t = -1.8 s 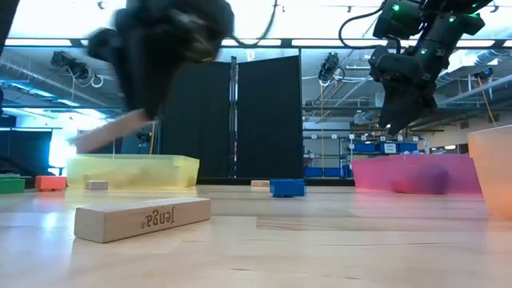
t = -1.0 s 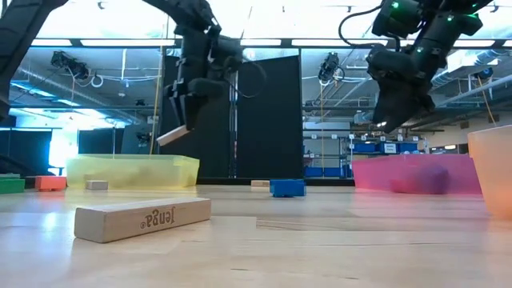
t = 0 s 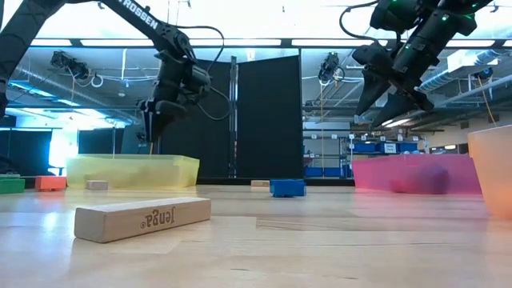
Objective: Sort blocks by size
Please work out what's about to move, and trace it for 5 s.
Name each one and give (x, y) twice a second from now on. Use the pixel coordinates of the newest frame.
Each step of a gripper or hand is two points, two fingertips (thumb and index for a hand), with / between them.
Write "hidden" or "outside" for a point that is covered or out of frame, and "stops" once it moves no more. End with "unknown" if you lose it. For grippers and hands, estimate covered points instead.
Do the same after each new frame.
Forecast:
wooden Jenga block: (264, 183) (264, 183) (264, 183) (264, 183) (264, 183) (260, 182) (254, 178) (224, 124) (185, 115) hidden hidden
human hand: outside outside outside outside (43, 60)/(170, 97) (0, 104)/(64, 138) outside outside outside outside outside
robot's left gripper: (147, 140)/(151, 141) (190, 143)/(203, 142) (247, 140)/(253, 139) (267, 163)/(263, 166) (269, 178)/(263, 182) (256, 187)/(255, 187) (246, 179)/(247, 178) (220, 124)/(222, 123) (175, 111)/(179, 110) (141, 153)/(146, 153) (148, 150)/(153, 151)

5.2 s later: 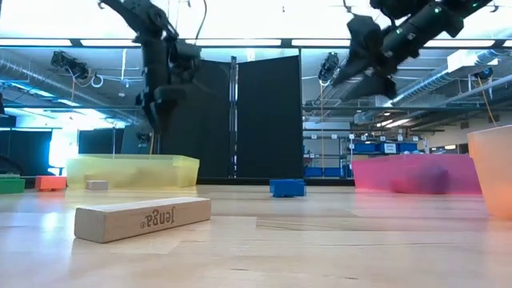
blue toy brick: (289, 188) (289, 188) (289, 188) (289, 188) (271, 188) (249, 188) stops
blue toy brick: (286, 187) (286, 187) (286, 187) (286, 187) (302, 166) (322, 139) (410, 145) hidden hidden hidden hidden
robot's left gripper: (156, 135)/(163, 135) (163, 93)/(174, 86) (140, 117)/(154, 105) (145, 112)/(156, 99) (146, 111)/(156, 99) (149, 110)/(158, 98) (161, 101)/(170, 87) (167, 97)/(176, 81) stops
robot's right gripper: (335, 91)/(345, 105) (313, 73)/(315, 85) (317, 147)/(315, 149) (309, 190)/(302, 187) (295, 199)/(294, 197) (320, 150)/(323, 151) (400, 142)/(412, 144) (419, 167)/(447, 169) (405, 115)/(430, 127) (492, 116)/(487, 114) outside

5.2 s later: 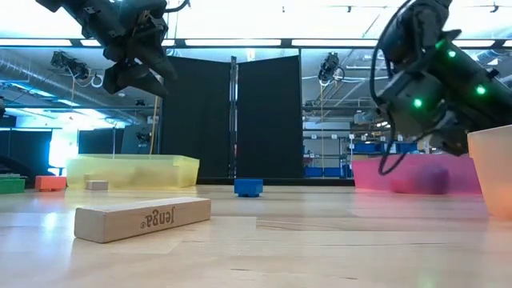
robot's left gripper: (167, 96)/(176, 82) (171, 93)/(180, 78) (173, 91)/(182, 75) (173, 91)/(182, 75) (174, 91)/(182, 76) (173, 92)/(181, 76) (175, 90)/(179, 78) stops
robot's right gripper: outside outside outside outside (479, 204)/(461, 202) (327, 163)/(328, 166) (271, 139)/(287, 148) (266, 196)/(289, 198) (278, 169)/(281, 169) (273, 163)/(286, 168) (278, 169)/(296, 173)

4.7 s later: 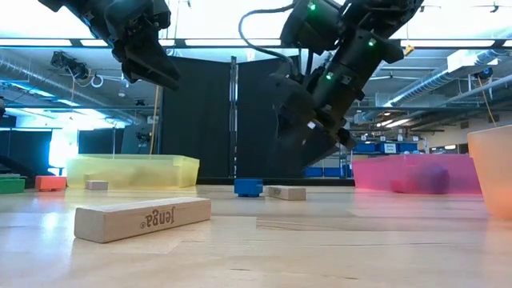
wooden Jenga block: (286, 193) (289, 192) (289, 192) (289, 108) (298, 13) (297, 23) (282, 38) (268, 53) (212, 102) (154, 152) hidden
robot's left gripper: (177, 89)/(179, 80) (177, 88)/(179, 79) (177, 88)/(179, 79) (202, 57)/(206, 43) (243, 18)/outside (287, 26)/(295, 3) (299, 35)/(305, 22) (281, 46)/(284, 41) (181, 106)/(185, 105) (149, 152)/(161, 147) (154, 126)/(170, 119)
robot's right gripper: (273, 163)/(292, 171) (275, 190)/(293, 191) (286, 205)/(295, 205) (282, 114)/(289, 118) (293, 13)/(296, 18) (293, 25)/(297, 28) (295, 32)/(299, 34) (301, 46)/(309, 49) (311, 65)/(323, 71) (308, 63)/(323, 73) (275, 61)/(290, 73)

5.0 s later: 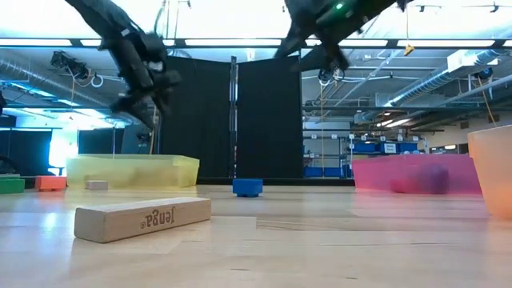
wooden Jenga block: (142, 218) (142, 218) (142, 218) (142, 218) (142, 218) (153, 218) (170, 218) (185, 213) (200, 209) (207, 144) (227, 72)
robot's left gripper: (154, 130)/(170, 123) (146, 61)/(155, 45) (156, 59)/(155, 34) (141, 51)/(129, 20) (116, 46)/(94, 11) (104, 40)/(77, 0) (109, 43)/(85, 5) (115, 44)/(95, 9) (115, 45)/(95, 10) (119, 34)/outside (146, 25)/outside
robot's right gripper: (279, 59)/(294, 71) (238, 78)/(249, 90) (224, 41)/(224, 56) (252, 94)/(235, 99) (162, 96)/(164, 110) (156, 211)/(153, 200) (167, 193)/(164, 188) (206, 202)/(187, 196) (244, 244)/(221, 236) (221, 177)/(221, 177) (232, 45)/(235, 48)

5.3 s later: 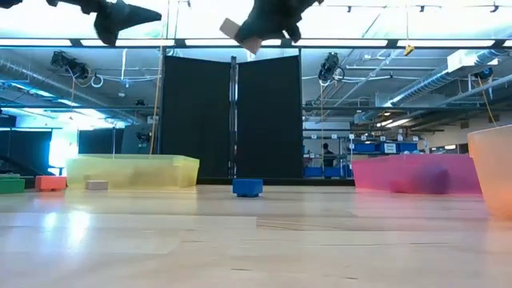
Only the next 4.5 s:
wooden Jenga block: (241, 36) (236, 14) (238, 18) (241, 23) (230, 39) (173, 90) (122, 138) hidden hidden hidden
robot's left gripper: (161, 18)/outside (194, 30)/(201, 9) (232, 24)/(236, 3) (255, 22)/(257, 13) (254, 32)/(255, 28) (181, 91)/(183, 90) (134, 146)/(139, 146) (131, 144)/(143, 143) (130, 107)/(143, 104) (82, 105)/(92, 103)
robot's right gripper: (241, 43)/(244, 46) (231, 15)/(232, 19) (234, 19)/(235, 24) (234, 24)/(235, 29) (237, 36)/(240, 46) (240, 47)/(248, 67) (242, 53)/(252, 70) (239, 51)/(249, 69) (218, 88)/(230, 101) (215, 94)/(226, 106)

